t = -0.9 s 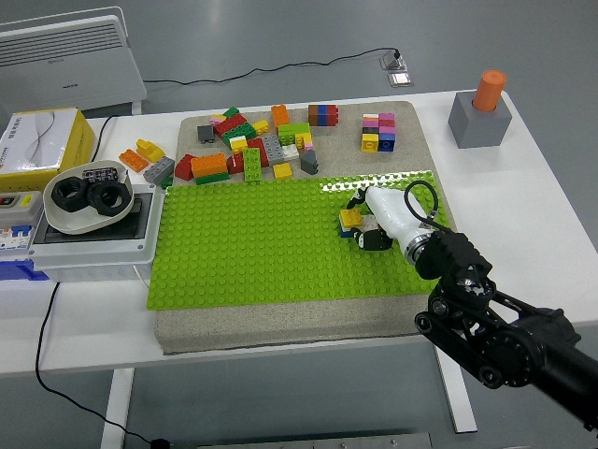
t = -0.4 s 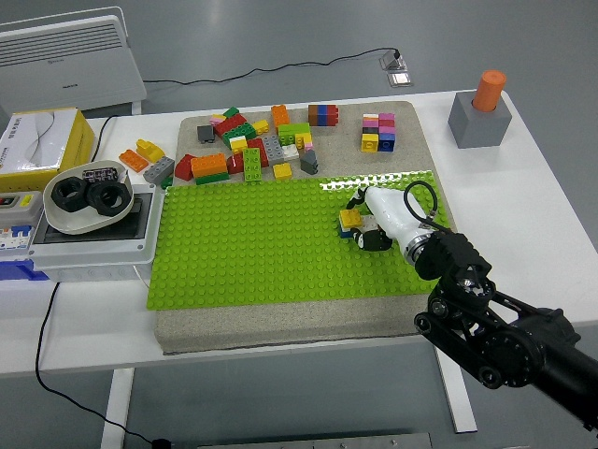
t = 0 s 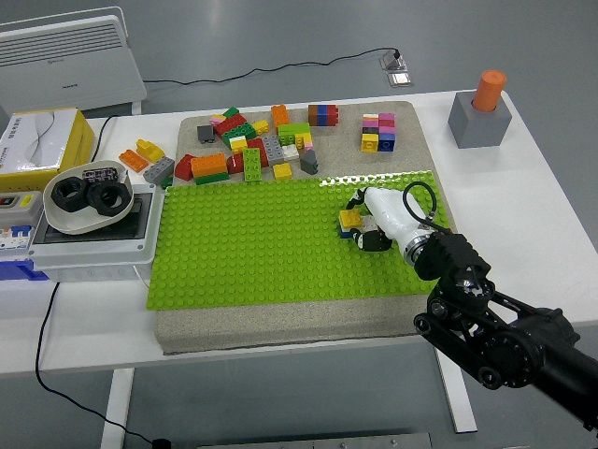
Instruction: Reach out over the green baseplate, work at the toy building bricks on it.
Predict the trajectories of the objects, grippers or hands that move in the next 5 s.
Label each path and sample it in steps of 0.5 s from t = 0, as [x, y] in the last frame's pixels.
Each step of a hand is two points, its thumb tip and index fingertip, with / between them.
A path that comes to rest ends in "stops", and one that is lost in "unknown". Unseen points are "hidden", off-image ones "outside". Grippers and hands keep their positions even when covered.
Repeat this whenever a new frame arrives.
white and black robot hand: [351, 230]/[348, 209] [351, 230]/[348, 209] [351, 230]/[348, 209] [349, 233]/[348, 210] [349, 233]/[347, 210] [351, 235]/[348, 208] [354, 235]/[350, 207] [353, 235]/[350, 207] [353, 235]/[349, 204] stops

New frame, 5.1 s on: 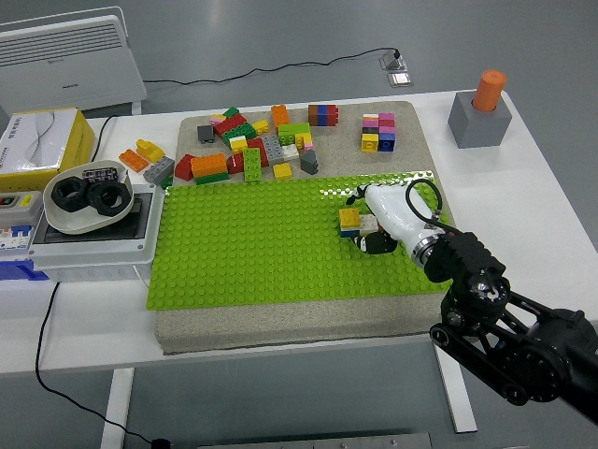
white and black robot hand: [351, 238]/[348, 203] [335, 240]/[345, 209] [336, 246]/[348, 216] [337, 247]/[349, 218] [337, 247]/[349, 218] [337, 247]/[349, 218] [337, 245]/[349, 217] [331, 234]/[343, 209] [365, 219]/[378, 197] [379, 213]/[392, 193] [397, 201]/[411, 185]

